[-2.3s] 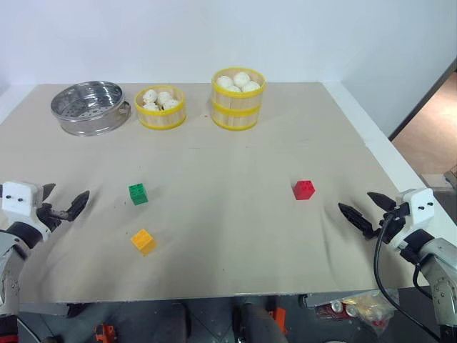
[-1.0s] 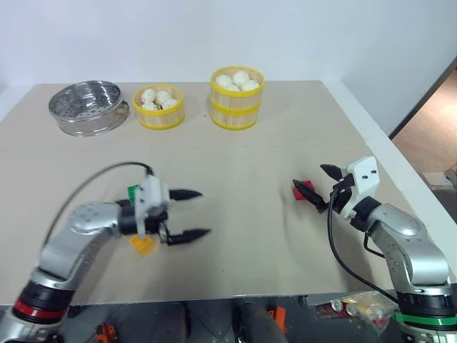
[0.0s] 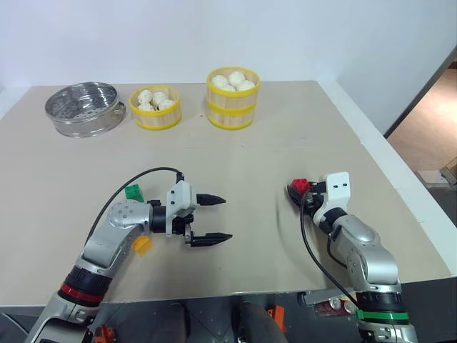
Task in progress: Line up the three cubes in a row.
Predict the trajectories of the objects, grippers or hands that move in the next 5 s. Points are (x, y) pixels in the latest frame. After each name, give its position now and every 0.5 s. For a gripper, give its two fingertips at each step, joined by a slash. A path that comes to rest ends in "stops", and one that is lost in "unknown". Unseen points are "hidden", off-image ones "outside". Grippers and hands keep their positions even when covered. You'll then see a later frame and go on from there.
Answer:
red toy brick: (300, 188) (279, 181) (256, 190) (245, 200) (245, 205) stops
green toy brick: (134, 194) (132, 195) (131, 196) (131, 196) (131, 196) (131, 196) (130, 195) (129, 194) (136, 196) (167, 199) (197, 203)
left gripper: (226, 202)/(233, 236) (223, 204)/(230, 237) (205, 202)/(215, 233) (192, 201)/(204, 231) (190, 199)/(203, 229) (137, 172)/(157, 198) (125, 175)/(142, 199) (127, 186)/(139, 209) (134, 188)/(147, 206) (165, 192)/(176, 208) (195, 197)/(206, 212)
right gripper: (298, 182)/(287, 186) (277, 174)/(268, 185) (253, 181)/(248, 198) (242, 191)/(239, 209) (235, 189)/(239, 216) (230, 162)/(229, 196) (229, 155)/(226, 191) (230, 156)/(226, 192) (227, 160)/(225, 196) stops

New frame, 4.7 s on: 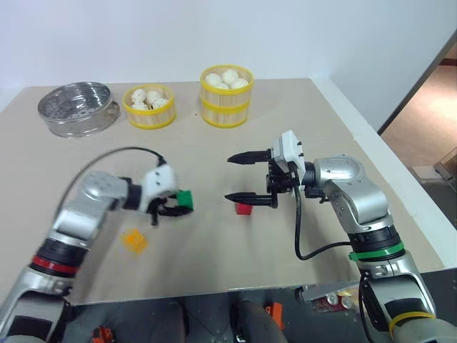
green toy brick: (184, 201) (205, 204) (210, 206) (216, 207) (216, 207) (215, 207) (214, 207) (212, 207) stops
left gripper: (183, 193)/(193, 209) (204, 199)/(214, 213) (207, 202)/(217, 215) (213, 203)/(224, 216) (213, 202)/(224, 216) (213, 195)/(221, 220) (205, 186)/(214, 216) (186, 169)/(201, 199) (144, 194)/(167, 217) (121, 210)/(148, 232) (124, 225)/(149, 246)
right gripper: (227, 160)/(224, 196) (228, 161)/(225, 197) (230, 161)/(226, 197) (231, 163)/(227, 199) (231, 164)/(228, 199) (232, 165)/(228, 200) (233, 166)/(230, 201) (236, 168)/(233, 203) (233, 175)/(234, 211) (229, 179)/(236, 216) (230, 181)/(237, 219)

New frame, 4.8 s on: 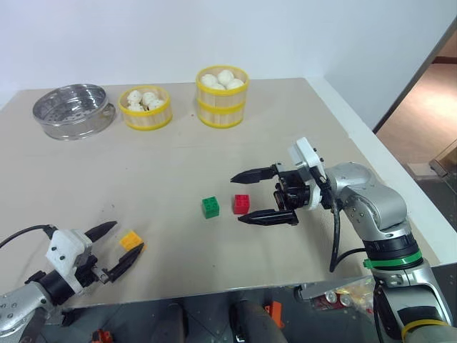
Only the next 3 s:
yellow toy brick: (132, 244) (131, 246) (147, 231) (163, 217) (172, 211) (174, 215) (174, 217)
left gripper: (117, 222)/(144, 243) (134, 230)/(156, 249) (153, 219)/(167, 237) (172, 209)/(179, 224) (183, 205)/(186, 219) (184, 208)/(187, 225) (182, 204)/(185, 230)
right gripper: (230, 181)/(238, 219) (230, 182)/(236, 219) (230, 181)/(235, 219) (231, 181)/(235, 218) (232, 179)/(234, 215) (233, 174)/(233, 210) (233, 174)/(233, 210)

